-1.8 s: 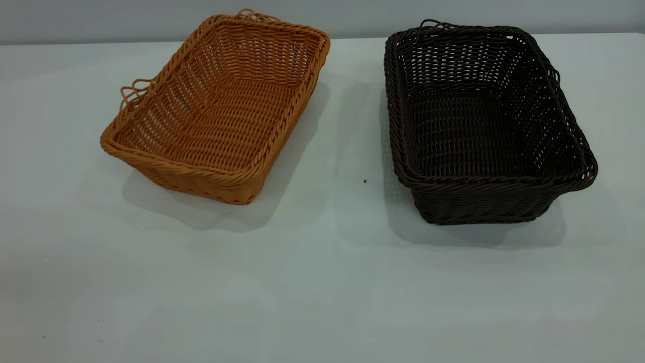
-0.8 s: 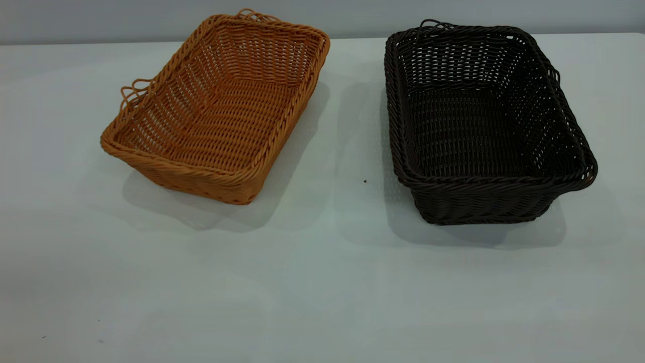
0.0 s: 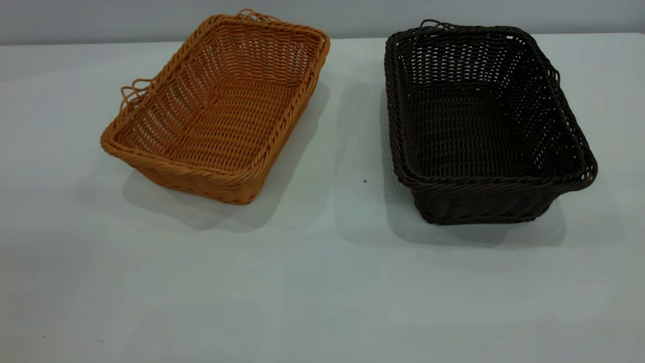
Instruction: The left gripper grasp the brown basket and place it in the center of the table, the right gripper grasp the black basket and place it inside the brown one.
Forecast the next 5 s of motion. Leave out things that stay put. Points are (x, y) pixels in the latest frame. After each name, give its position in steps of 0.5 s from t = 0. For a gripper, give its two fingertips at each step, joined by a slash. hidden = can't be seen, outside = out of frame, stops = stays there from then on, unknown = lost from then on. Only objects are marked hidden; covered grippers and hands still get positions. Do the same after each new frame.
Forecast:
brown wicker basket: (219, 111) (219, 111) (219, 111) (219, 111) (219, 111) (219, 111) (219, 111) (226, 110) (248, 132) (272, 157) (293, 177)
black wicker basket: (484, 124) (484, 124) (484, 124) (484, 124) (484, 123) (480, 117) (479, 115) (475, 109) (488, 74) (504, 35) (517, 2)
robot's left gripper: outside outside outside outside outside (33, 16)/(72, 15) (135, 81)/(165, 81) (164, 110)/(177, 111) (170, 111)/(174, 112) (234, 117)/(235, 121) (285, 128)/(285, 132)
robot's right gripper: outside outside (455, 152)/(498, 196) (412, 149)/(436, 198) (465, 166)/(482, 208) (456, 166)/(470, 204) (455, 164)/(469, 202) (460, 174)/(468, 195) (485, 140)/(488, 146) (547, 30)/(551, 37) outside

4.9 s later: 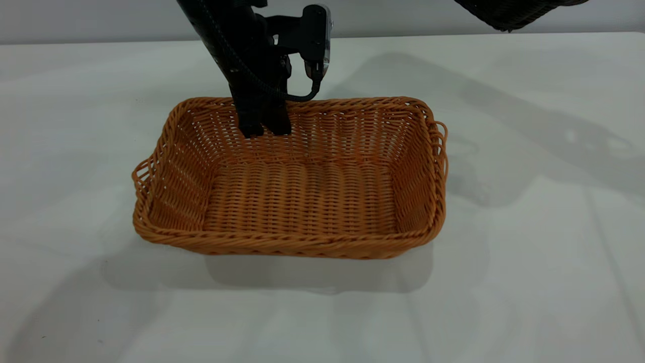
brown wicker basket: (292, 177) (300, 177) (300, 177) (300, 177) (300, 177) (306, 174) (319, 164) (328, 159) stops
black wicker basket: (517, 2) (517, 1) (517, 0) (500, 2) (380, 69) (308, 119) (322, 130) (328, 135) stops
robot's left gripper: (284, 126)/(284, 131) (285, 127)/(286, 137) (286, 75)/(288, 100) outside outside stops
robot's right gripper: outside outside outside outside (449, 105)/(456, 108) (430, 161)/(436, 164) (441, 135)/(448, 137) (435, 151)/(454, 155) (468, 66)/(515, 65) outside outside

